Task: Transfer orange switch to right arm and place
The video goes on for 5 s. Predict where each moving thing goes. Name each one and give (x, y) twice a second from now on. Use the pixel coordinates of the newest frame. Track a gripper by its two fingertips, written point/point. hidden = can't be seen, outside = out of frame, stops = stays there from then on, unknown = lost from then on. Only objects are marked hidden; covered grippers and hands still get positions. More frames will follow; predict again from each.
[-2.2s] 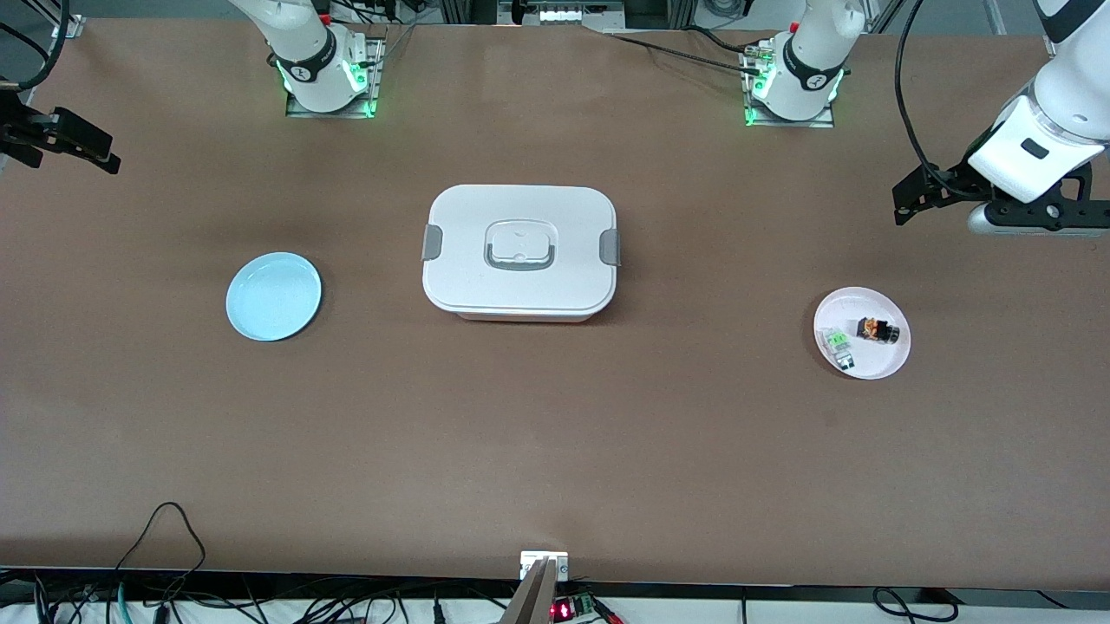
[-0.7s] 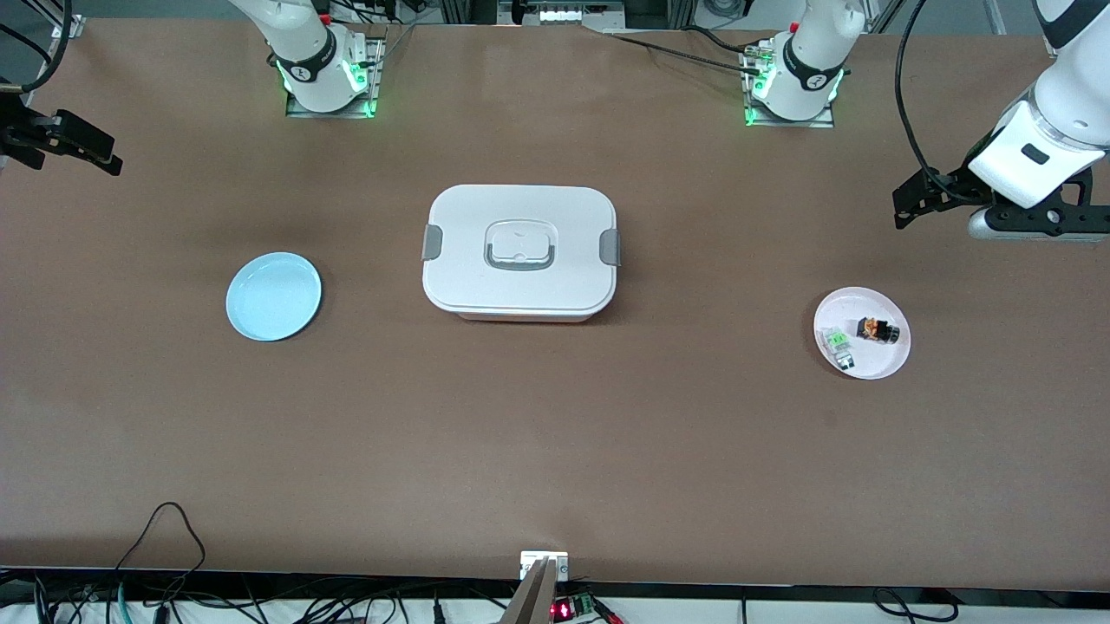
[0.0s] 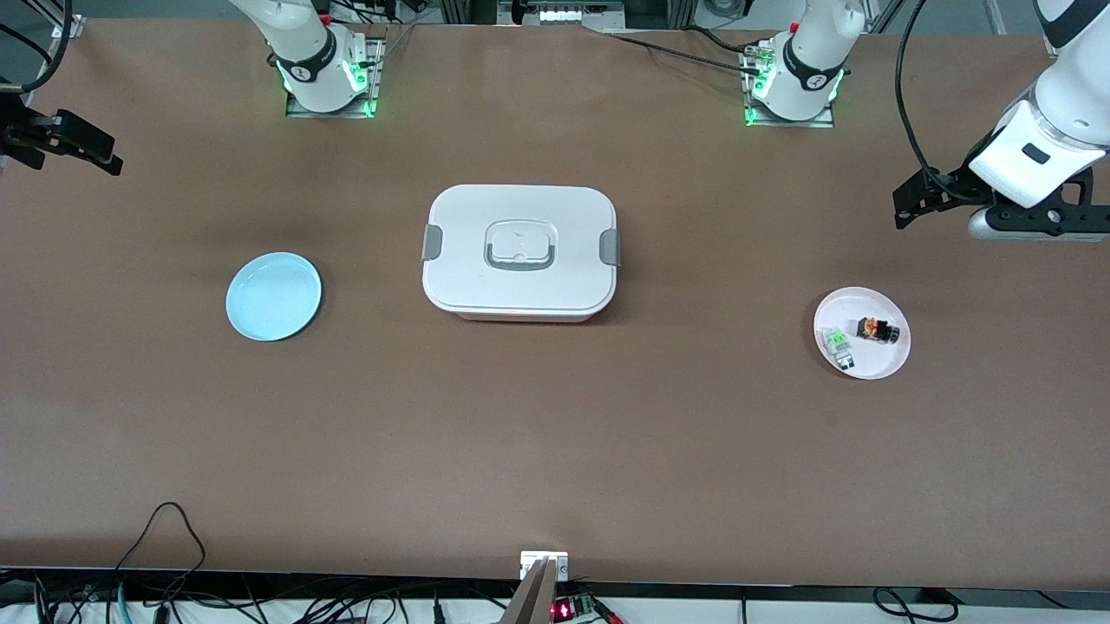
robot's left gripper: (899, 223)/(969, 224) (899, 223)/(969, 224) (899, 223)/(969, 224) (897, 219)/(966, 220) (887, 224)/(951, 224) (880, 299)/(936, 313) (875, 318)/(926, 334) (861, 324)/(907, 340) (861, 323)/(908, 339) (855, 324)/(900, 339) (857, 327)/(891, 338)

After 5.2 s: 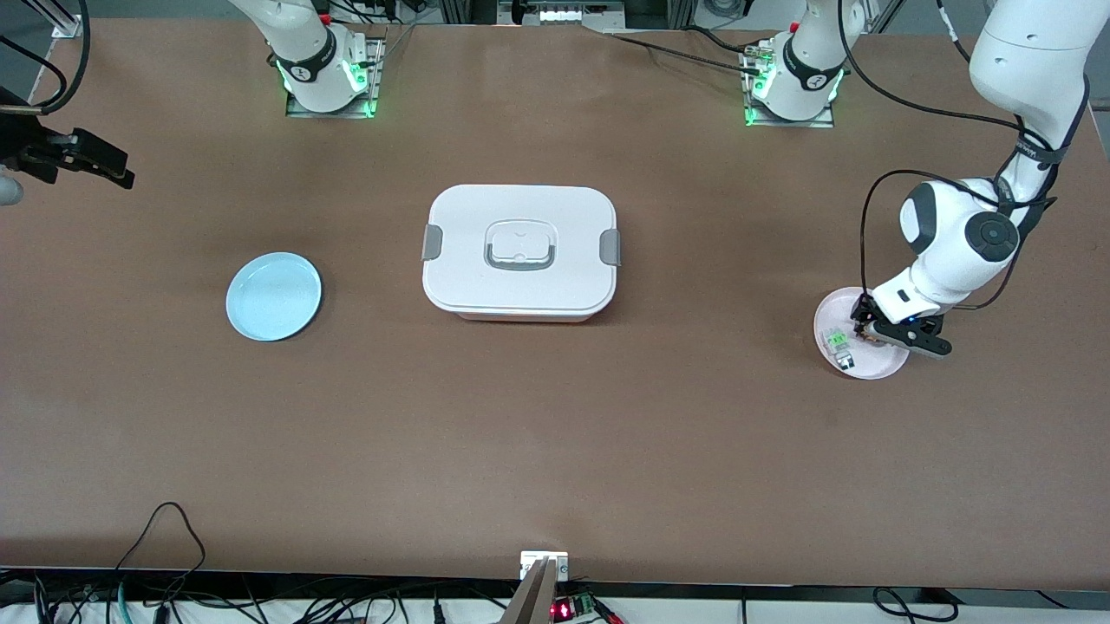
orange and black switch: (878, 329) (846, 296) (802, 273) (710, 266) (613, 265) (563, 261) (526, 255) (511, 246) (496, 238) stops
robot's left gripper: (858, 328)/(892, 340) (850, 295)/(883, 312) (791, 257)/(805, 289) (699, 242)/(698, 282) (607, 240)/(607, 289) (536, 240)/(539, 289) (516, 233)/(520, 283) (489, 219)/(494, 268) (481, 214)/(487, 263) stops
robot's right gripper: (62, 180)/(132, 185) (106, 188)/(167, 184) (193, 214)/(235, 205) (284, 233)/(299, 228) (353, 229)/(357, 230) (397, 216)/(398, 229) (431, 216)/(434, 231) (473, 222)/(478, 241) (485, 225)/(489, 245) (493, 222)/(498, 241) (505, 224)/(508, 233)

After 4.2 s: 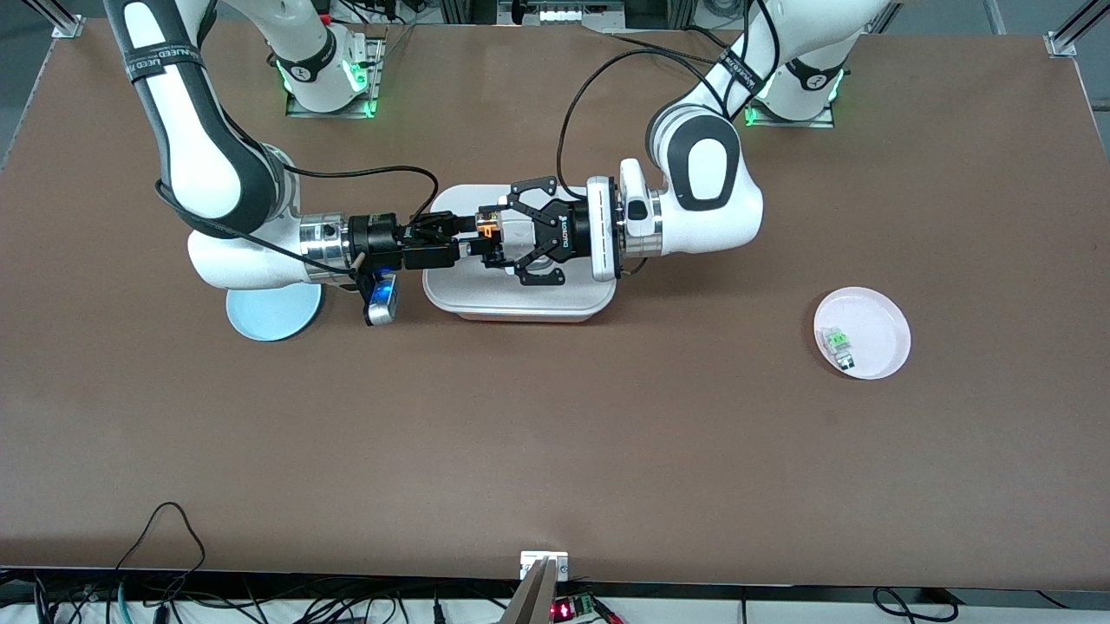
orange and black switch: (491, 234) (491, 235) (491, 236) (490, 238) (479, 240) (439, 248) (383, 258) (328, 269) (290, 277) (260, 283) (234, 289)
robot's left gripper: (481, 214)/(487, 263) (481, 215)/(487, 263) (481, 215)/(486, 264) (482, 209)/(489, 268) (494, 204)/(503, 273) (527, 205)/(537, 272) (563, 193)/(583, 256) (677, 213)/(707, 270) (738, 168)/(787, 212) (884, 230)/(948, 251) (919, 225)/(990, 230)
robot's right gripper: (488, 224)/(493, 245) (500, 221)/(505, 236) (505, 224)/(508, 233) (505, 225)/(508, 233) (499, 227)/(503, 233) (454, 234)/(464, 236) (391, 244)/(409, 241) (314, 265)/(334, 253) (248, 283)/(264, 263) (232, 293)/(243, 272) (222, 304)/(230, 283)

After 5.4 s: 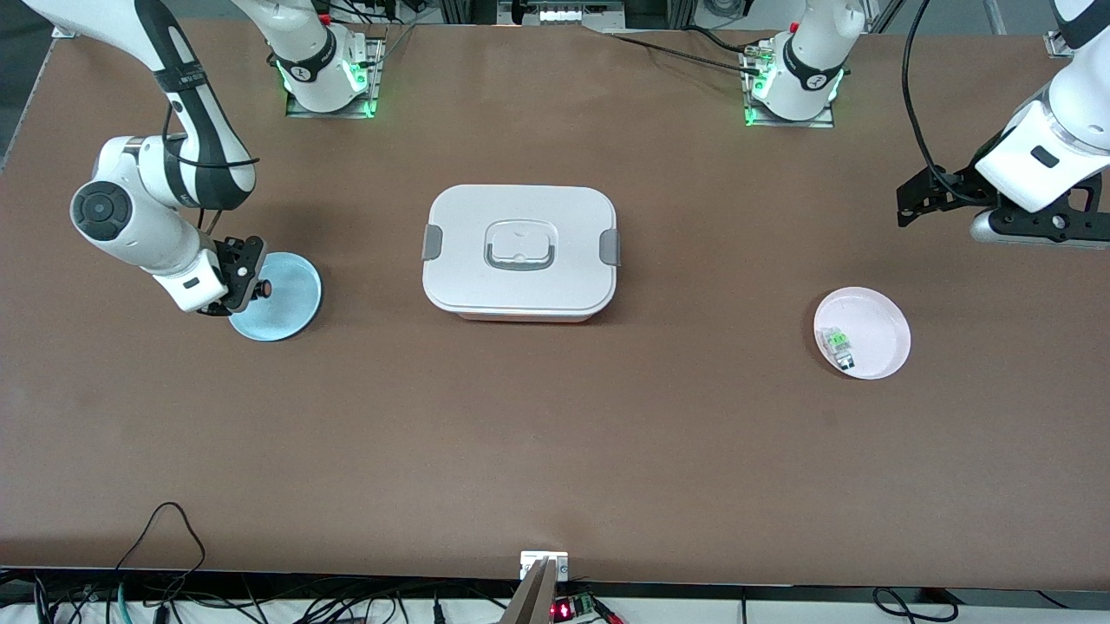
robot's right gripper: (244, 304)/(252, 284) (257, 305)/(265, 286) (266, 311)/(273, 292) (266, 312)/(274, 293) (247, 320)/(271, 281) (239, 320)/(276, 283) (217, 292)/(272, 270) (178, 240)/(242, 239) (34, 214)/(106, 224) (21, 193)/(94, 203) (21, 181)/(95, 190)

